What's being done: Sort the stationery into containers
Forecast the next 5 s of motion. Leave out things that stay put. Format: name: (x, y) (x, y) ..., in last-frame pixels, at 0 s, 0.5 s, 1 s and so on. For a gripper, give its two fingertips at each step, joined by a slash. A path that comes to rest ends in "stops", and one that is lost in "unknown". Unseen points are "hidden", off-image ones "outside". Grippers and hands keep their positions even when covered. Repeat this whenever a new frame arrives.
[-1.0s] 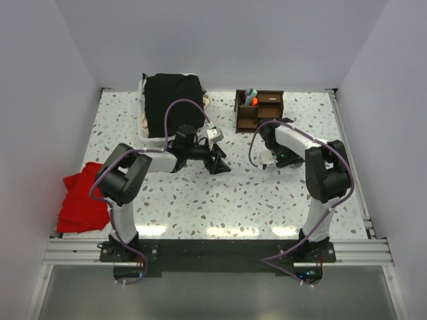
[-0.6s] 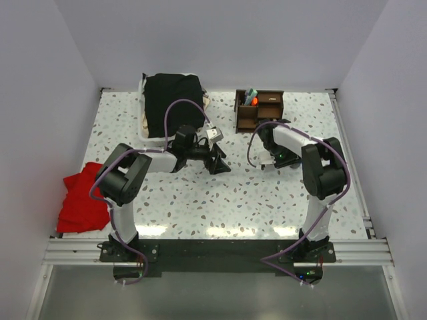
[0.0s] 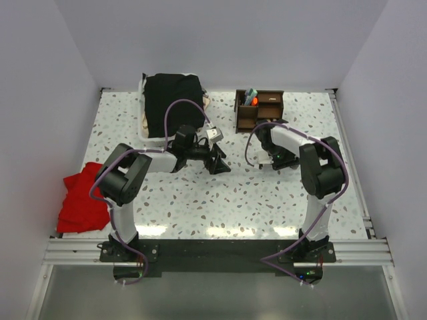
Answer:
small blue-capped glue bottle: (294, 164) (294, 164) (294, 164) hidden (294, 164) (295, 164) (296, 164) (294, 146) (284, 111) (270, 112) (270, 112)
left gripper: (230, 170)/(226, 157) (229, 169)/(225, 155) (225, 165)/(221, 151) (223, 164)/(221, 148) stops
right gripper: (295, 166)/(298, 160) (297, 167)/(297, 157) (302, 169)/(292, 152) (296, 168)/(288, 153) (296, 162)/(288, 147) (297, 163)/(289, 149) (298, 163)/(290, 151) (298, 146)/(291, 135) (288, 111)/(281, 101) (273, 112)/(266, 104) (274, 112)/(266, 105)

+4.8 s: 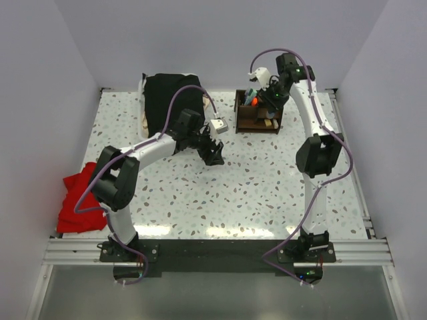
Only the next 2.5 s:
left gripper: (223, 163)/(223, 146) (223, 162)/(222, 145) (224, 159)/(223, 143) (224, 156)/(223, 139) (220, 131)/(219, 116) (198, 107)/(204, 94)
right gripper: (274, 112)/(266, 105) (274, 111)/(266, 105) (275, 108)/(266, 103) (276, 107)/(264, 100) (282, 96)/(272, 77) (317, 109)/(306, 106)

